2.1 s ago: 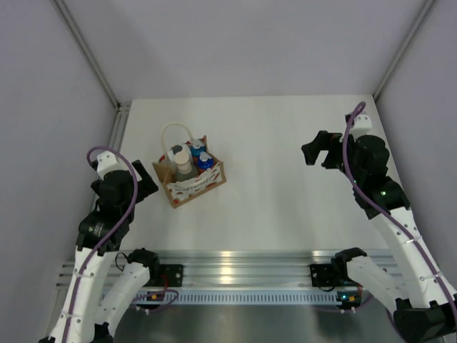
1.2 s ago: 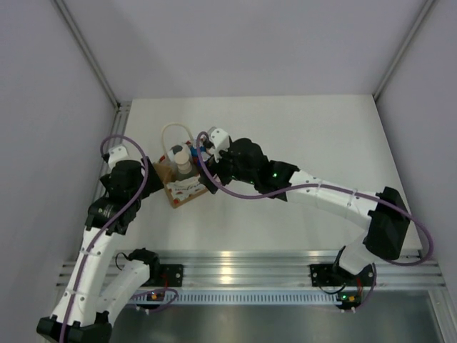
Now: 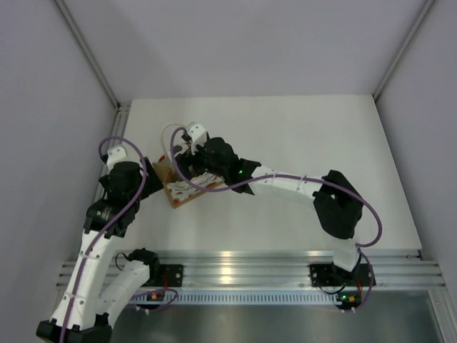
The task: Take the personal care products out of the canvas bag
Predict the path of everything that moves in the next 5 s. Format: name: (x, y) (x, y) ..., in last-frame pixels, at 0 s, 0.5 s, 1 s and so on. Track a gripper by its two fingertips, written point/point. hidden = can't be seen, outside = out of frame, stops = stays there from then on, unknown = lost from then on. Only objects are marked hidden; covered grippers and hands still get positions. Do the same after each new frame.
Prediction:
grey-green pump bottle: (186, 172) (186, 172) (186, 172) (186, 172) (186, 172) (186, 172) (186, 171) (186, 164) (187, 153) (199, 137) (243, 119)
robot's right gripper: (176, 167)/(191, 153) (170, 164)/(185, 150) (170, 162)/(181, 151) (170, 162)/(178, 154) (170, 163)/(177, 154) (171, 163)/(178, 154) (171, 162)/(178, 153) (169, 155)/(176, 146) (164, 137)/(172, 127) (182, 112)/(192, 103) (233, 88)/(245, 81)

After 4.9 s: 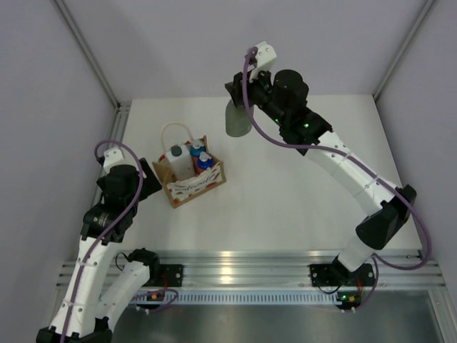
grey-green pump bottle: (239, 113) (260, 145) stops
robot's left gripper: (129, 189)/(154, 177) (129, 189)/(155, 177) (130, 189)/(155, 177) (130, 189)/(155, 177) (140, 183)/(164, 170) (155, 194)/(172, 183) (159, 188)/(167, 182) stops
robot's right gripper: (225, 85)/(237, 78) (252, 123)/(262, 118) (253, 123)/(263, 120) (247, 123)/(269, 115) (228, 120)/(251, 107) (205, 140)/(222, 119) (188, 155)/(194, 131) (179, 158)/(178, 137) (174, 168)/(171, 150) (174, 166)/(172, 154) (169, 168)/(168, 157)

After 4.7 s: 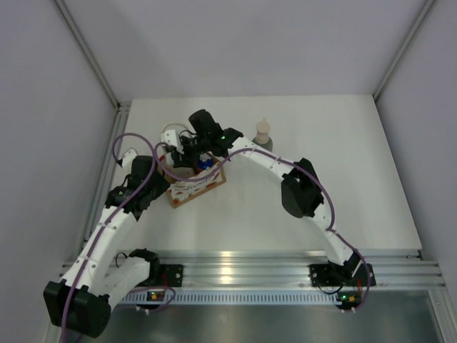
robot's left gripper: (161, 186)/(166, 181) (160, 186)/(166, 181) (159, 183)/(165, 179) (158, 182)/(165, 178) (152, 182)/(165, 173) (147, 184)/(168, 171) (141, 188)/(163, 173) (139, 191)/(160, 175) (139, 193)/(160, 177) stops
robot's right gripper: (172, 167)/(170, 156) (167, 165)/(169, 154) (173, 172)/(177, 160) (173, 169)/(176, 160) (170, 169)/(174, 160) (171, 167)/(175, 159) (173, 168)/(177, 159) (171, 166)/(175, 157) (167, 159)/(171, 150) (168, 157)/(172, 147) (168, 153)/(172, 143)

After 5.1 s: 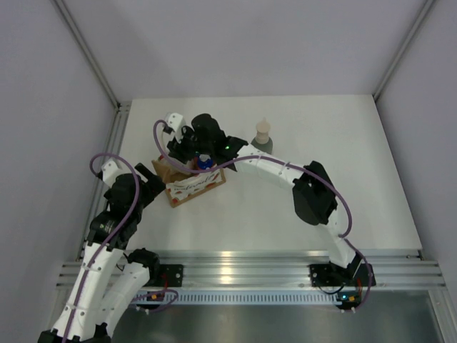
white bottle with dark cap: (181, 160) (181, 165) (181, 165) (181, 165) (181, 165) (182, 164) (184, 159) (185, 151) (200, 132) (255, 154) (262, 182)
robot's left gripper: (140, 195)/(159, 178) (138, 193)/(158, 176) (135, 191)/(156, 175) (135, 190)/(157, 175) (127, 188)/(151, 174) stops
robot's right gripper: (168, 154)/(173, 144) (171, 163)/(175, 154) (172, 167)/(178, 154) (172, 165)/(176, 156) (171, 165)/(175, 156) (172, 162)/(177, 154) (172, 153)/(178, 144) (172, 147)/(179, 138) (192, 114)/(201, 104) (243, 142)/(254, 136) (256, 181)/(266, 176)

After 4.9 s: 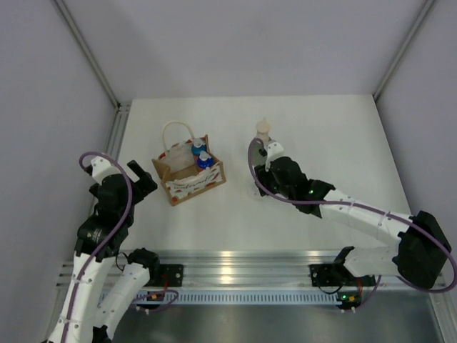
white bottle with dark cap: (263, 183) (259, 179) (257, 176) stops
robot's left gripper: (125, 189)/(149, 175) (124, 190)/(148, 175) (124, 190)/(147, 175) (123, 190)/(147, 175) (131, 188)/(154, 172) (146, 182)/(167, 168) (151, 183)/(171, 169) (154, 185)/(175, 171) stops
robot's right gripper: (257, 182)/(266, 177) (252, 173)/(262, 168) (249, 169)/(258, 164) (244, 166)/(258, 158) (235, 141)/(259, 129) (204, 136)/(221, 122) (199, 156)/(208, 145) (200, 165)/(207, 155) (195, 165)/(203, 153) (196, 168)/(204, 156) (198, 172)/(209, 157)

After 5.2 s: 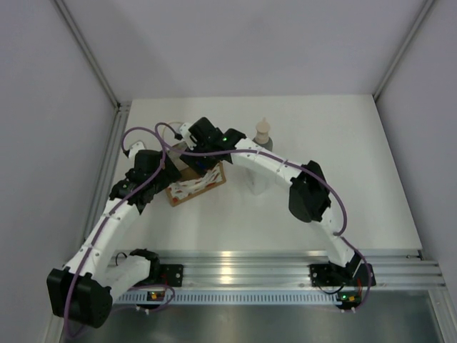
orange bottle with dark blue cap: (206, 169) (206, 169) (206, 169) (205, 166) (206, 159) (215, 148) (251, 125) (299, 151) (300, 168) (298, 174) (298, 174)
robot's right gripper: (197, 172)/(208, 157) (199, 169)/(207, 159) (198, 169)/(206, 159) (198, 165)/(207, 156) (198, 158)/(207, 148) (200, 143)/(210, 133) (239, 117)/(253, 108) (293, 140)/(308, 137) (295, 167)/(309, 167) (285, 153)/(310, 151) (225, 147)/(246, 133)

